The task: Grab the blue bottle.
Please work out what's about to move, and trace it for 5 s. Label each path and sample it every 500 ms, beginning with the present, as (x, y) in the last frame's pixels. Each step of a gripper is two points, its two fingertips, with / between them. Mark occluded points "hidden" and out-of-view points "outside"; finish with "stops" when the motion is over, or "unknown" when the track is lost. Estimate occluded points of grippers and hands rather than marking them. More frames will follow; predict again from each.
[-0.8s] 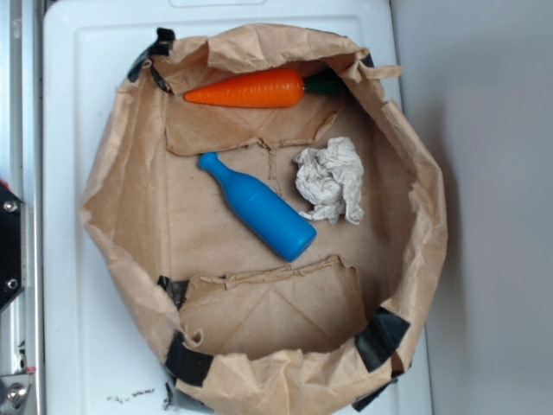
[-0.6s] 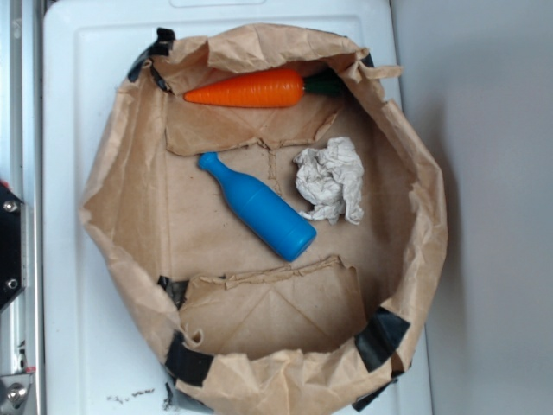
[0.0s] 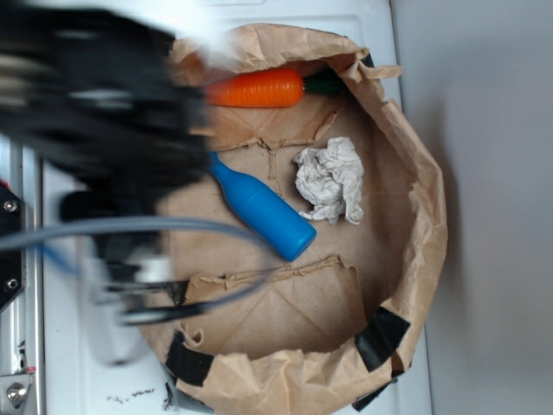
blue bottle: (262, 209) (262, 209) (262, 209) (262, 209) (262, 209) (262, 209) (262, 209) (261, 212) (256, 225) (251, 236) (271, 194)
black robot gripper: (149, 160)/(145, 252) (245, 129)/(251, 208) (244, 133)/(237, 212) (242, 137)/(223, 215) (183, 164)/(167, 248) (173, 188)/(161, 277) (213, 179)/(203, 262) (249, 171)/(240, 244) (261, 197)/(253, 254) (269, 214)/(260, 265) (291, 170)/(286, 227)

